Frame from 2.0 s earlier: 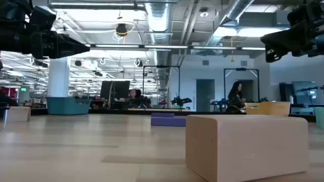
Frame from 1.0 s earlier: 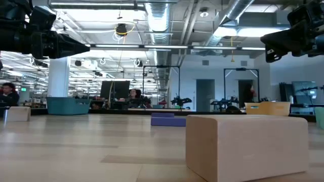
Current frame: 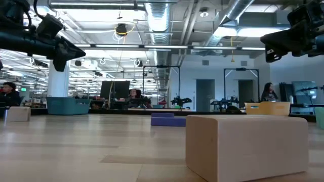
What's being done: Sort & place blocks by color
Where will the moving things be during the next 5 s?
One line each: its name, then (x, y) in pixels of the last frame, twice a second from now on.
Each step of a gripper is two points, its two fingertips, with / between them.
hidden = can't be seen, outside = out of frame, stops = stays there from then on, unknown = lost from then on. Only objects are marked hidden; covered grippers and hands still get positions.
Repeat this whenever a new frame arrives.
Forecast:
robot's left gripper: (86, 54)/(86, 54) (88, 33)/(88, 33) (92, 40)/(92, 40) (101, 52)/(103, 45) (123, 64)/(128, 58) (150, 77)/(156, 75) (164, 84)/(168, 82) (162, 104)/(165, 104) (160, 103)/(160, 103) (163, 110)/(162, 111) (164, 111)/(162, 112)
robot's right gripper: (265, 39)/(262, 41) (255, 17)/(254, 20) (247, 16)/(246, 20) (224, 13)/(225, 16) (244, 32)/(249, 37) (250, 43)/(261, 50) (244, 47)/(254, 54) (249, 54)/(258, 63) (246, 59)/(255, 68) (242, 54)/(251, 65) (245, 52)/(254, 64)

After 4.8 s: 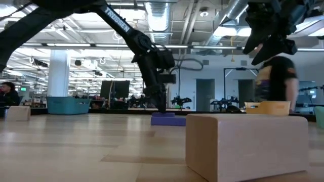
purple block: (163, 116) (162, 115) (161, 114) (160, 114) (148, 107) (113, 95) (83, 92) hidden hidden hidden hidden
robot's left gripper: (164, 112)/(163, 113) (161, 112)/(160, 112) (154, 115)/(153, 116) (154, 115)/(152, 116) (146, 114)/(146, 114) (99, 91)/(100, 91) (67, 98)/(69, 99) (70, 97)/(77, 99) (115, 85)/(118, 82) (131, 71)/(131, 67) (120, 79)/(121, 75)
robot's right gripper: (244, 53)/(253, 64) (245, 53)/(254, 64) (245, 52)/(254, 64) (242, 50)/(252, 62) (239, 53)/(246, 61) (231, 52)/(237, 58) (217, 51)/(223, 57) (235, 66)/(244, 72) (269, 79)/(279, 83) (282, 119)/(293, 117) (281, 127)/(288, 126)

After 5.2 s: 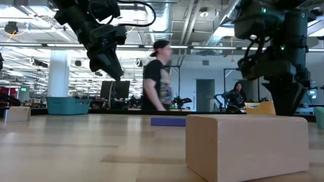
purple block: hidden (215, 72) (196, 49) (193, 46) (181, 47) (158, 53) (136, 59) (86, 74) (65, 90) hidden hidden
robot's left gripper: (119, 80)/(121, 75) (153, 64)/(157, 52) (179, 54)/(183, 41) (187, 47)/(191, 34) (186, 46)/(188, 40) (182, 50)/(183, 48) (133, 58)/(134, 57) (86, 72)/(87, 71) (65, 84)/(67, 84) (64, 87)/(69, 87) (73, 78)/(80, 78)
robot's right gripper: (280, 120)/(282, 120) (214, 73)/(217, 75) (196, 51)/(199, 52) (193, 49)/(196, 50) (192, 47)/(194, 47) (191, 46)/(194, 46) (221, 40)/(229, 44) (220, 52)/(227, 59) (209, 54)/(216, 62) (208, 59)/(215, 68) (220, 54)/(226, 63)

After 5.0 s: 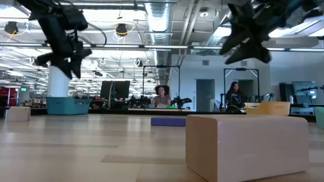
purple block: (170, 122) (170, 122) (170, 122) (170, 122) (170, 122) (170, 122) (170, 122) (171, 122) (177, 78) (176, 56) (176, 33)
robot's left gripper: (73, 78)/(80, 78) (109, 56)/(113, 52) (130, 26)/(131, 19) (149, 24)/(150, 14) (158, 34)/(161, 20) (137, 41)/(139, 29) (105, 53)/(104, 45) (97, 63)/(97, 53) (123, 60)/(132, 44) (163, 50)/(168, 29) (169, 45)/(172, 29)
robot's right gripper: (220, 54)/(226, 63) (241, 71)/(248, 78) (287, 67)/(298, 75) outside outside (232, 87)/(235, 96) (180, 107)/(181, 109) (179, 130)/(181, 128) (182, 79)/(183, 80) (182, 45)/(184, 45) (180, 36)/(181, 36)

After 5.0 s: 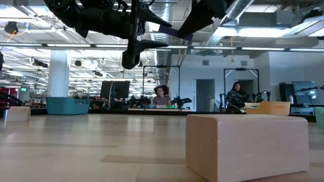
purple block: (176, 33) (164, 44) (106, 71) (69, 84) (59, 100) stops
robot's left gripper: (169, 45)/(172, 29) (166, 47)/(167, 44) (99, 69)/(100, 69) (69, 80)/(73, 80) (83, 83)/(89, 81) (111, 64)/(117, 59) (110, 42)/(114, 32) (103, 57)/(103, 44) (111, 46)/(108, 32) (107, 41)/(99, 27) (104, 46)/(87, 22)
robot's right gripper: (180, 36)/(181, 36) (178, 33)/(183, 33) (190, 37)/(200, 41) (191, 42)/(201, 47) (200, 40)/(210, 48) (192, 33)/(199, 50) (183, 16)/(187, 36) (255, 83)/(252, 95) (275, 39)/(269, 60) (272, 61)/(226, 78) (288, 126)/(223, 123)

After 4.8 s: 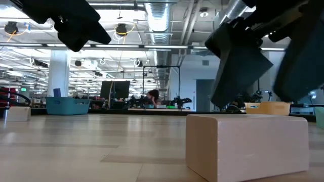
beige wooden block: (247, 148) (241, 146) (237, 144) (237, 144) (237, 144) (235, 144) (227, 145) (219, 146) (215, 146) stops
robot's left gripper: (109, 42)/(98, 23) (103, 48)/(87, 25) (115, 55)/(108, 38) (141, 42)/(143, 21) outside outside outside (141, 2)/outside (79, 45)/(85, 39) (31, 101)/(38, 106) (37, 100)/(55, 99)
robot's right gripper: (276, 99)/(218, 107) (290, 154)/(230, 143) (201, 92)/(200, 93) (242, 27)/(242, 27) (249, 11)/(249, 12) (257, 25)/(250, 37) (265, 52)/(243, 70) (286, 140)/(239, 126) (191, 81)/(187, 89) (144, 60)/(160, 74) (192, 61)/(203, 68)

